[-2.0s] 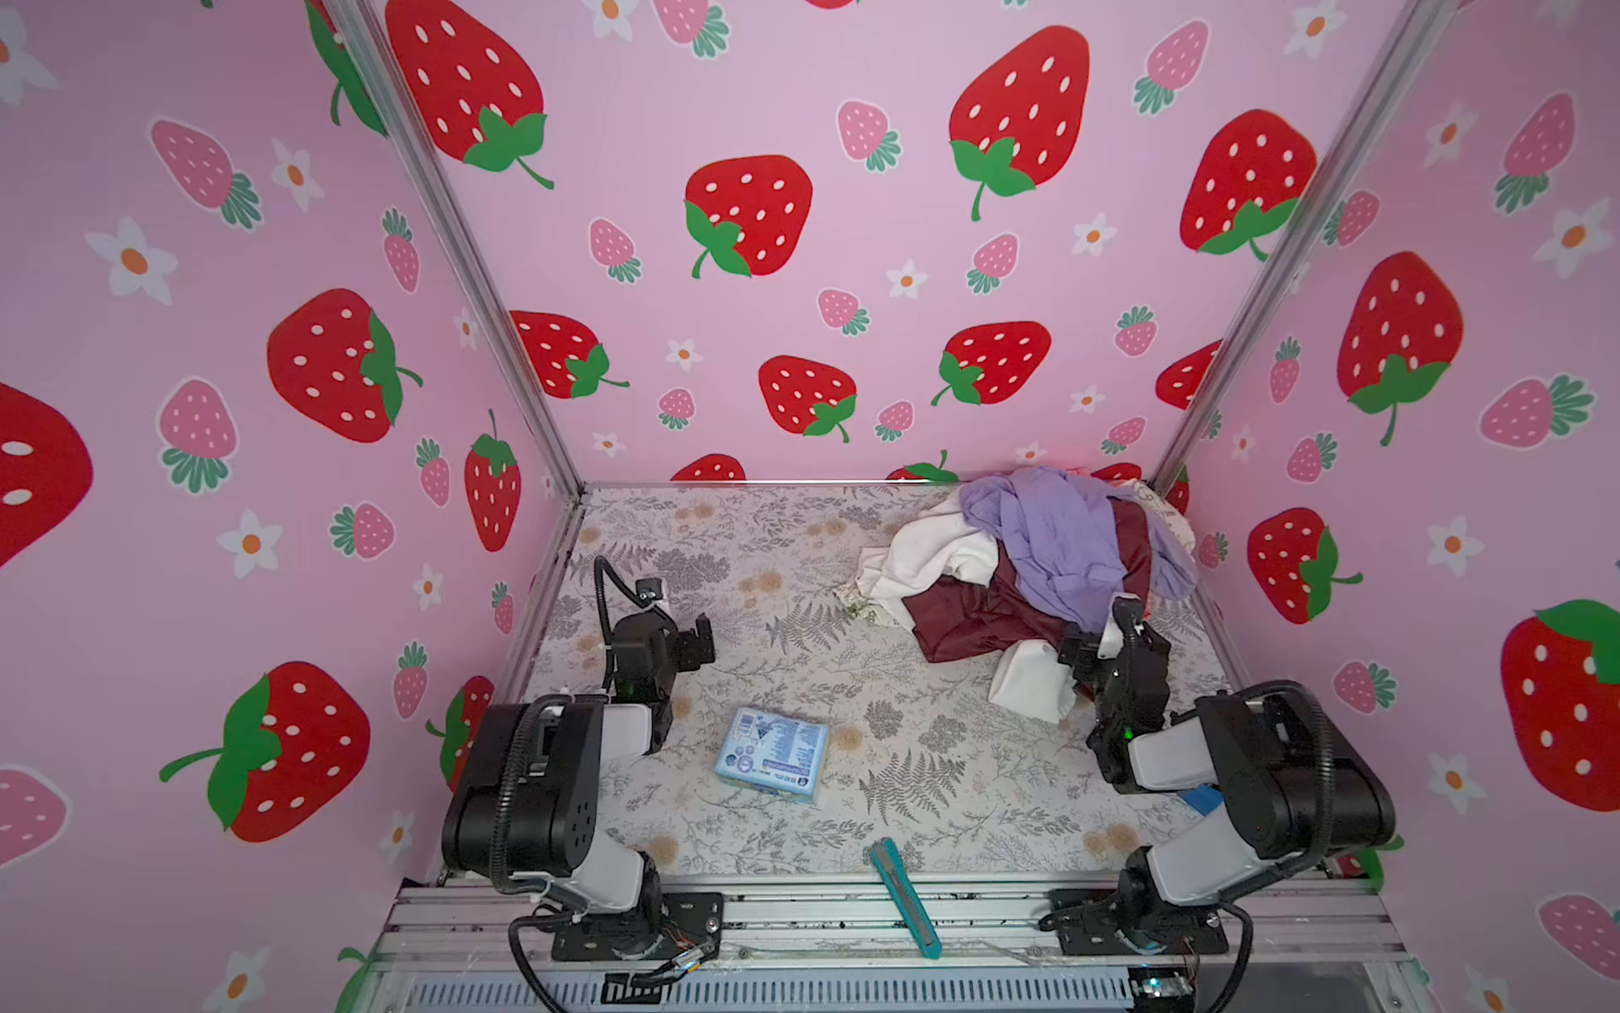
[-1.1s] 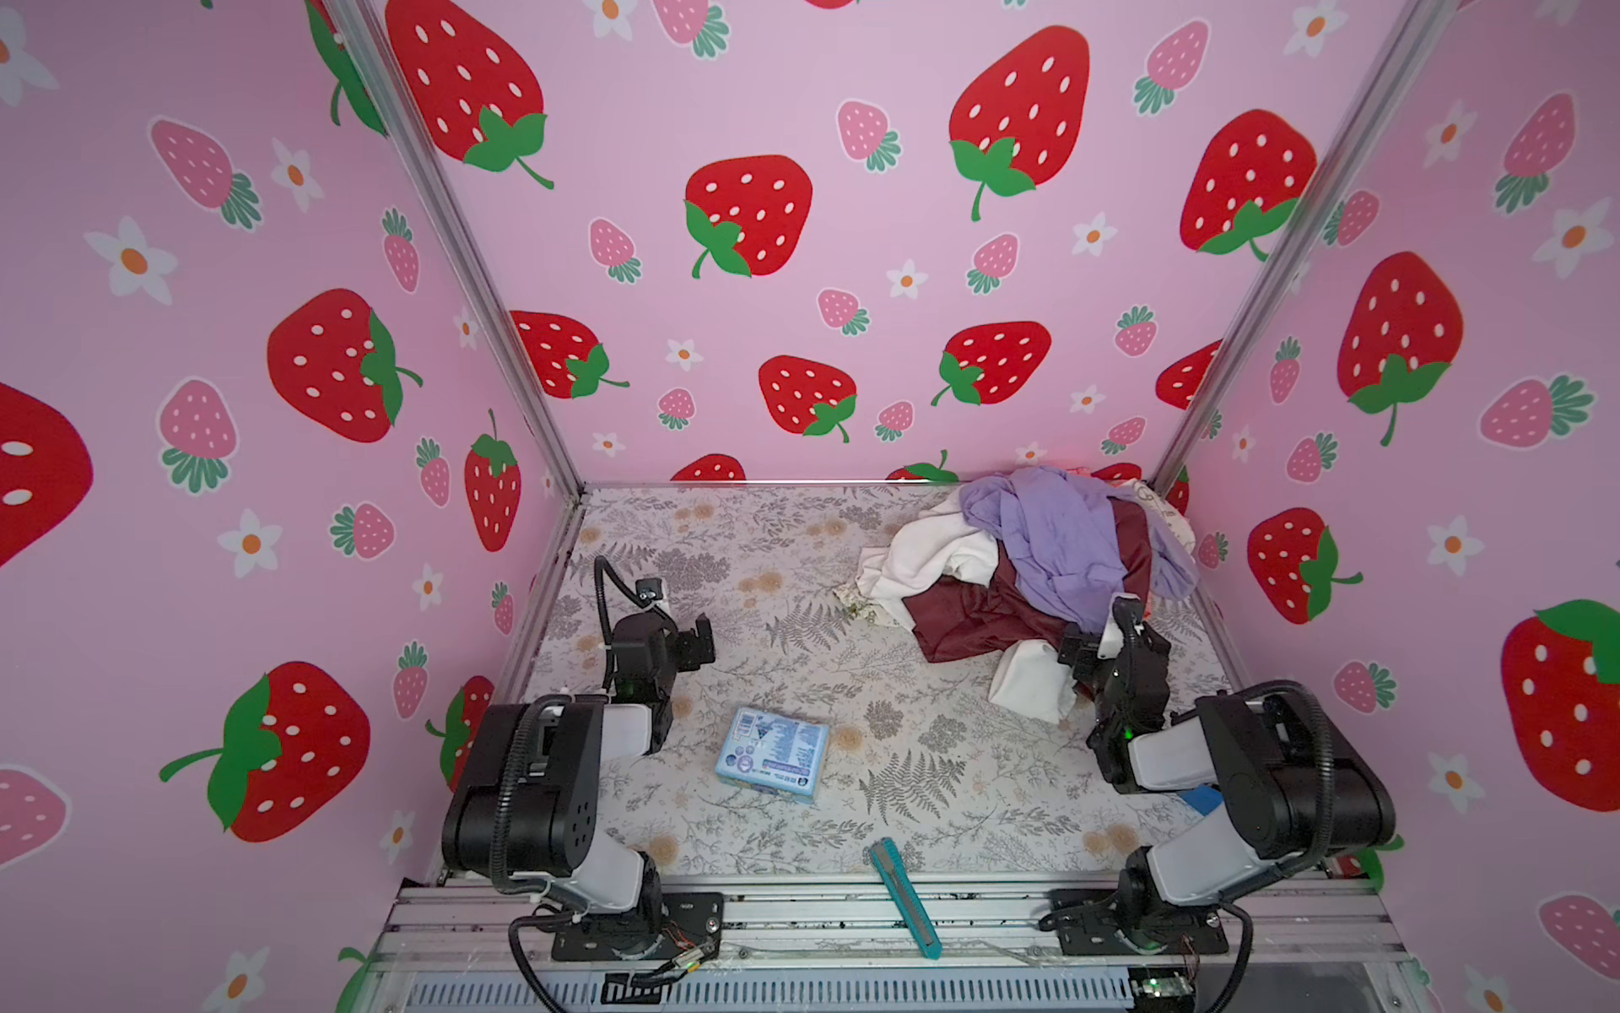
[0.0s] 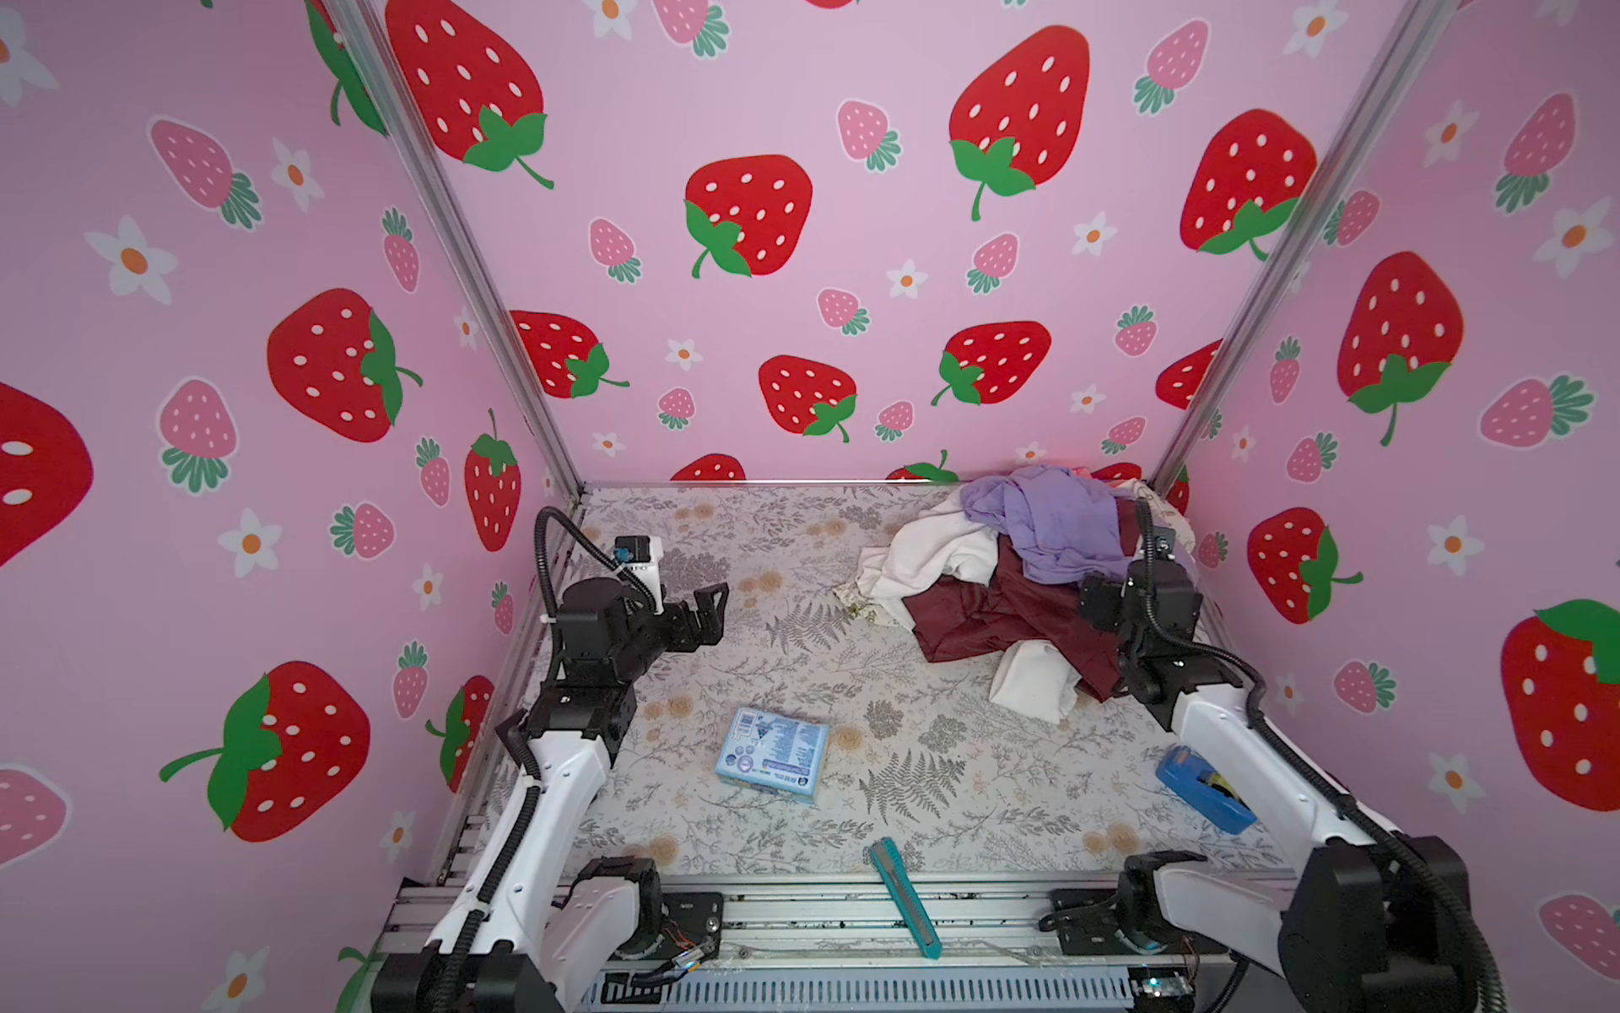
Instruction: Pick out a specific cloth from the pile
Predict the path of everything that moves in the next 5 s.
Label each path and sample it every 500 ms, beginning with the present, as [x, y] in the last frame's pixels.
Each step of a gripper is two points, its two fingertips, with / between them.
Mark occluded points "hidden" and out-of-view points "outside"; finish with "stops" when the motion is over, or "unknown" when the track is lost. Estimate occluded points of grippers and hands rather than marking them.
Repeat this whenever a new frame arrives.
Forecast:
white cloth: [957, 588] [957, 588] [957, 588] [957, 588] [957, 588] [957, 590] [957, 592] [955, 584] [954, 569] [965, 543] [971, 505]
lavender cloth: [1066, 537] [1066, 537] [1066, 537] [1066, 537] [1066, 537] [1066, 537] [1067, 538] [1079, 546] [1090, 554] stops
robot's left gripper: [670, 586]/[727, 586] [742, 614]/[780, 618] [768, 623]/[800, 633] [785, 627]/[810, 643] [798, 631]/[818, 659] [802, 632]/[821, 664] [804, 633]/[823, 667] [806, 635]/[824, 672] stops
robot's right gripper: [1095, 577]/[1162, 597] [1049, 567]/[1120, 577] [941, 566]/[1002, 562] [897, 544]/[953, 534] [897, 547]/[949, 535] [911, 554]/[959, 544] [930, 560]/[934, 559] [948, 513]/[949, 513] [969, 476]/[970, 476] [984, 414]/[986, 414] [1001, 372]/[1002, 372]

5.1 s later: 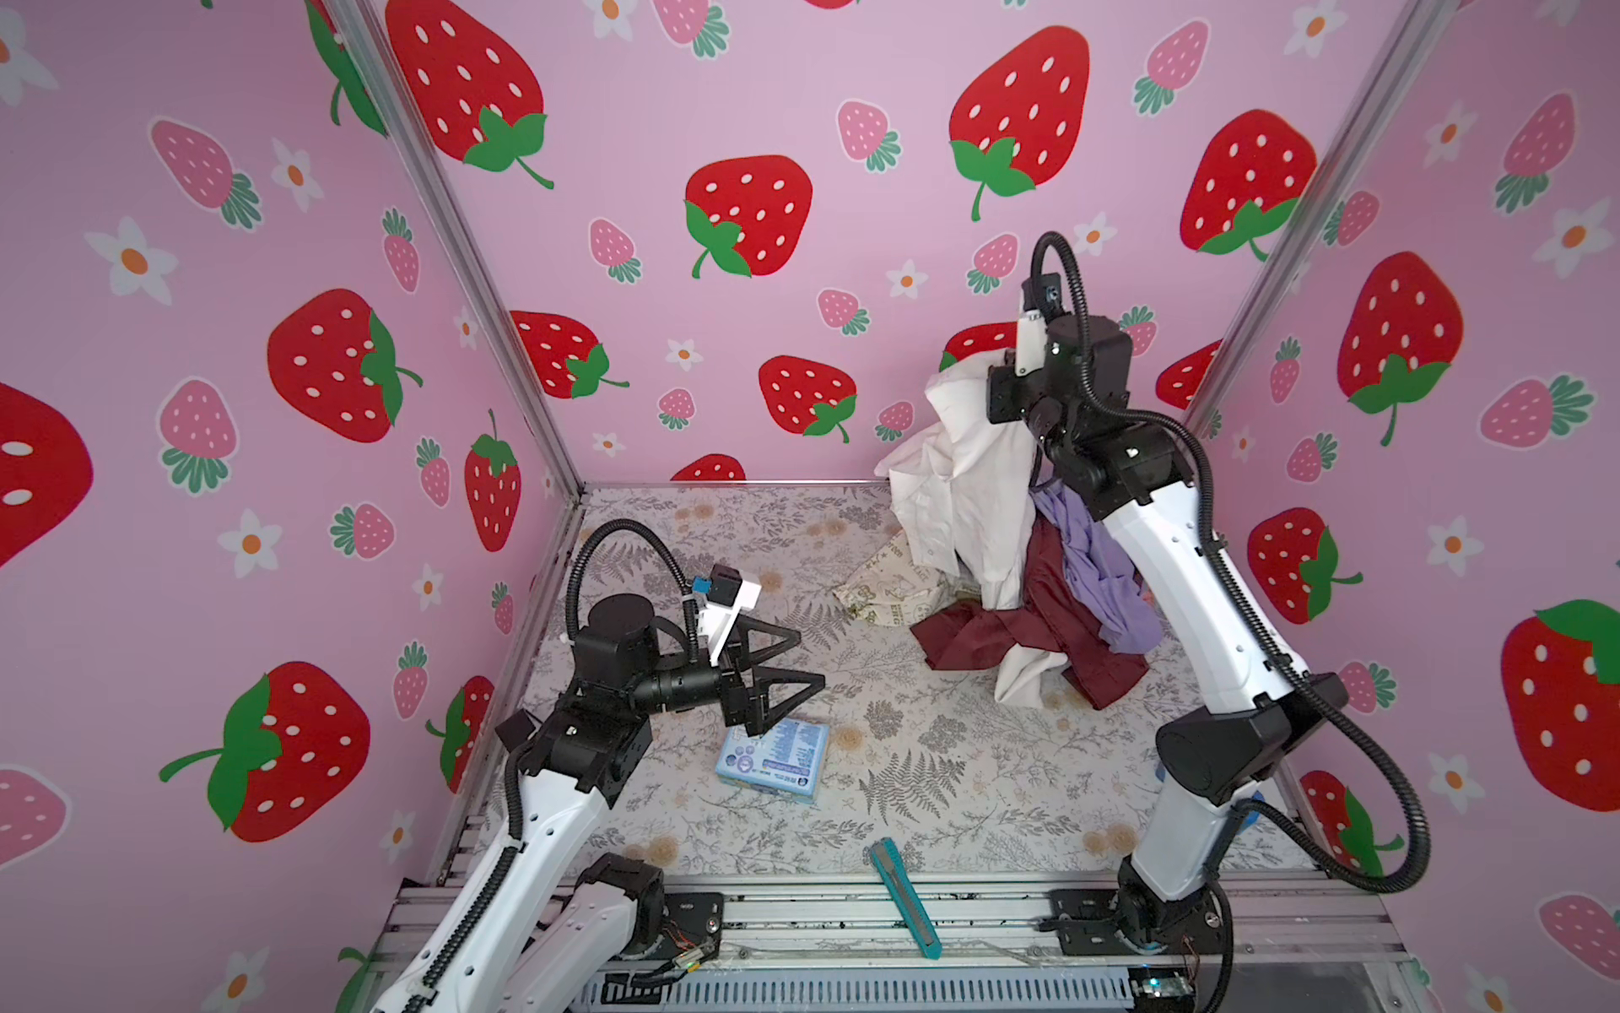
white cloth: [972, 494] [970, 456] [970, 423] [972, 395] [885, 464] [782, 570] [785, 608] [795, 630] [794, 636] stops
robot's right gripper: [1012, 354]/[1014, 354] [1029, 290]/[1031, 290] [1060, 219]/[1061, 219] [1061, 177]/[1062, 176] [877, 252]/[878, 252] [722, 417]/[722, 417] [719, 545]/[720, 544] [751, 559]/[751, 559] [756, 600]/[782, 587] [757, 590]/[795, 563] [738, 611]/[768, 587]

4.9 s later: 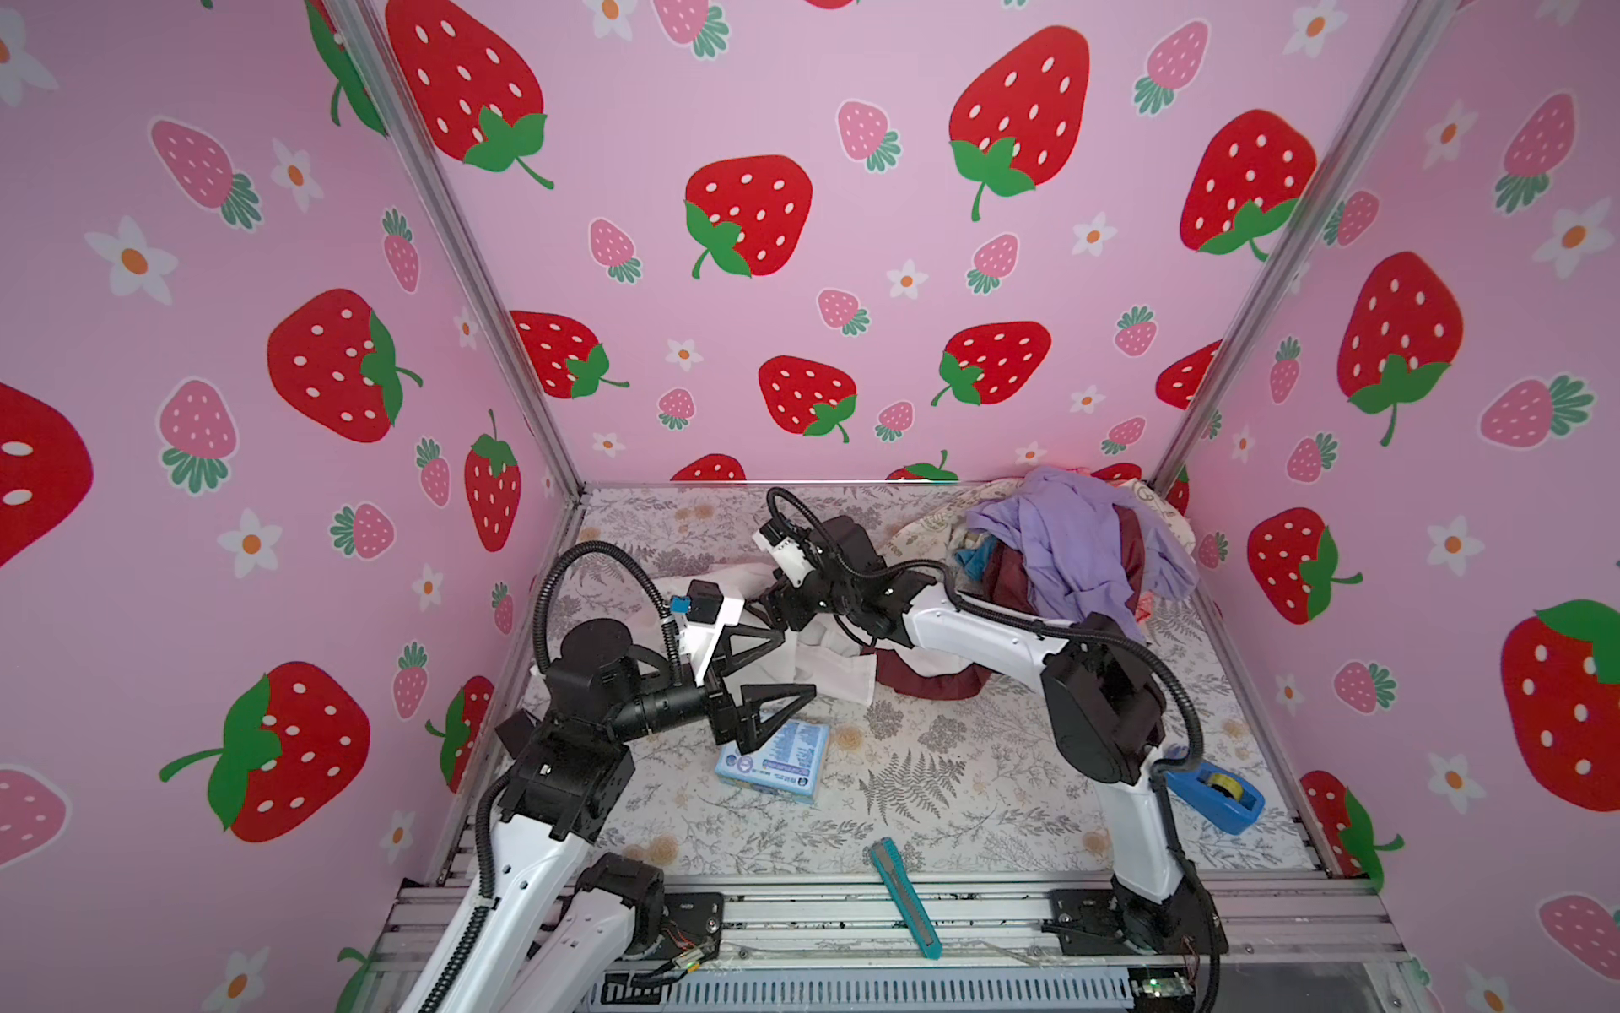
white cloth: [785, 638] [777, 638] [734, 620] [725, 602] [756, 601] [756, 600] [754, 600] [754, 600] [754, 600] [739, 597] [723, 600]
robot's right gripper: [740, 601]/[770, 576] [725, 628]/[754, 606] [712, 607]/[739, 594] [706, 571]/[730, 565] [725, 554]/[753, 543] [823, 601]/[866, 582] [855, 630]/[899, 610] [863, 629]/[896, 616] [876, 616]/[877, 616] [848, 572]/[848, 572] [767, 521]/[767, 521]

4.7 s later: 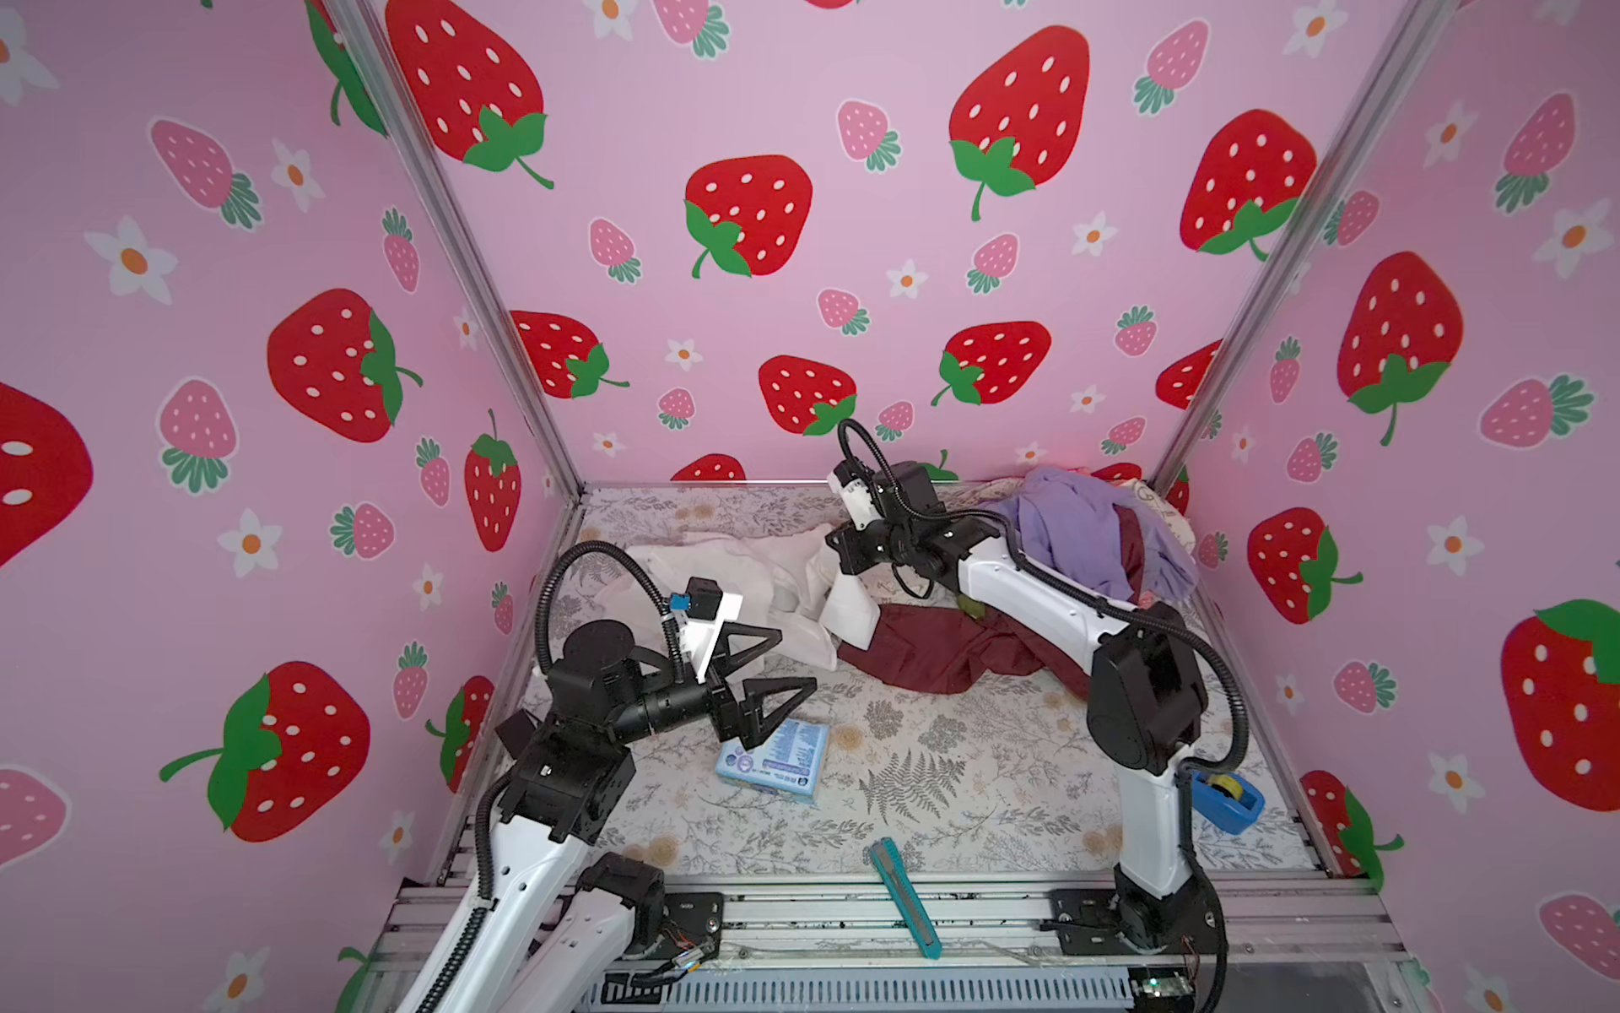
white cloth: [729, 595] [718, 603] [711, 608] [701, 601] [688, 593] [673, 585] [689, 585] stops
robot's left gripper: [786, 634]/[817, 682] [782, 637]/[814, 688] [779, 641]/[812, 692] [779, 640]/[812, 692] [778, 638]/[813, 687] [779, 638]/[814, 686] [777, 640]/[811, 691] [751, 621]/[800, 655] [646, 641]/[713, 636] [638, 642]/[701, 637] [616, 636]/[678, 623]
robot's right gripper: [822, 538]/[822, 538] [720, 542]/[720, 542] [697, 598]/[711, 593] [716, 629]/[740, 622] [693, 608]/[713, 607] [694, 608]/[711, 606] [704, 590]/[729, 580] [904, 565]/[950, 554] [1045, 621]/[1109, 627] [1071, 631]/[1136, 642] [1085, 616]/[1150, 632]

